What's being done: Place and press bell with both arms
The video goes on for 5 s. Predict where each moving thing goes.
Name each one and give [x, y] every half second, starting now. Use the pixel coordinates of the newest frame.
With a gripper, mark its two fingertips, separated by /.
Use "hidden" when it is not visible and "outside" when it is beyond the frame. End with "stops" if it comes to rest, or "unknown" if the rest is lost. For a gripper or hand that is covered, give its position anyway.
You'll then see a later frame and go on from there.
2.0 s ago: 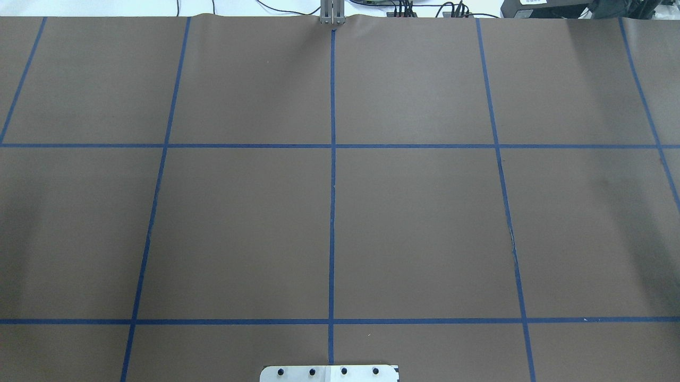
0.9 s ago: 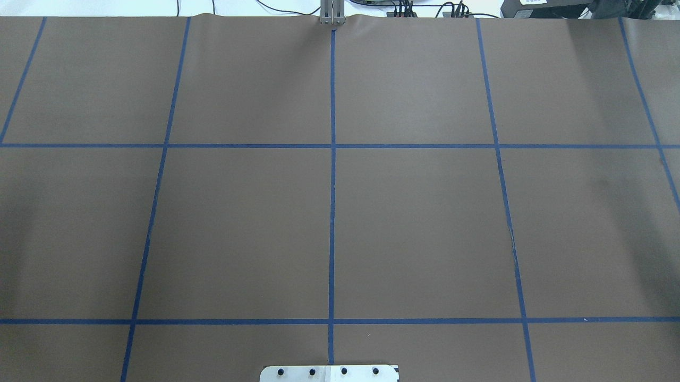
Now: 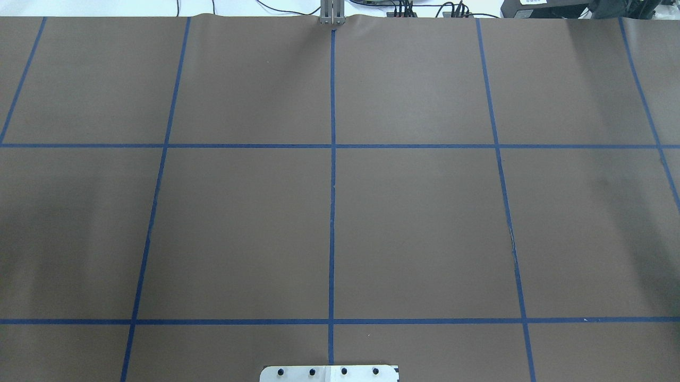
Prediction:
light blue bell: hidden hidden [68, 202] [223, 172] [311, 174] [330, 190] [333, 197] stops
robot's left gripper: outside outside [61, 198]/[93, 200] [218, 169]/[250, 170] [302, 177]/[331, 175] [318, 191]/[346, 190] [320, 199]/[347, 198] stops
robot's right gripper: outside outside outside [666, 151]/outside [661, 153]/outside [656, 156]/outside stops

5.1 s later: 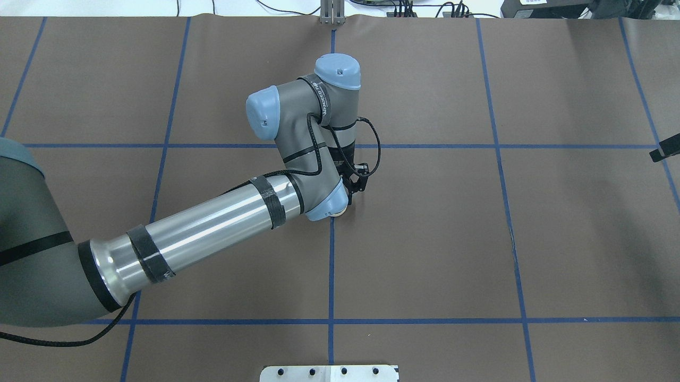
robot's left gripper: [320, 203]/[347, 202] [318, 201]/[351, 200] [326, 177]/[361, 175] [293, 156]/[330, 151] [198, 161]/[235, 158] [126, 163]/[164, 163] [96, 162]/[135, 163] [94, 162]/[133, 163] [93, 162]/[132, 164] [92, 163]/[131, 164] [84, 163]/[122, 165]
robot's right gripper: [652, 158]/outside [649, 157]/outside [590, 141]/[626, 137] [477, 145]/[516, 146] [381, 176]/[421, 181] [344, 196]/[362, 201] [330, 198]/[330, 198] [333, 199]/[333, 199] [334, 203]/[334, 203] [339, 196]/[339, 196] [430, 164]/[430, 164]

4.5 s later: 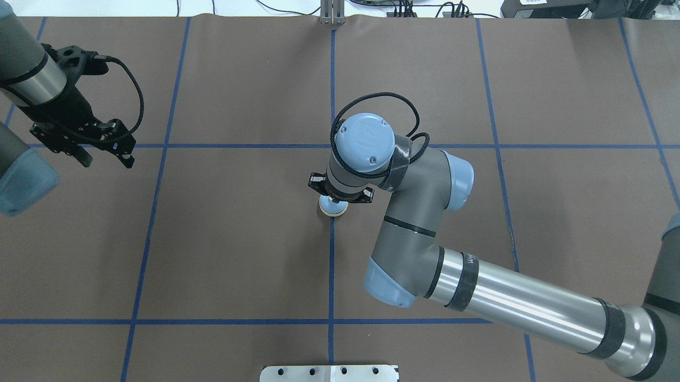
robot's left gripper: [92, 163]/[131, 164] [86, 163]/[124, 165] [30, 145]/[69, 151] outside outside outside outside outside stops
robot's right gripper: [337, 198]/[337, 198] [421, 166]/[421, 166] [565, 149]/[565, 149] outside outside outside outside outside outside stops

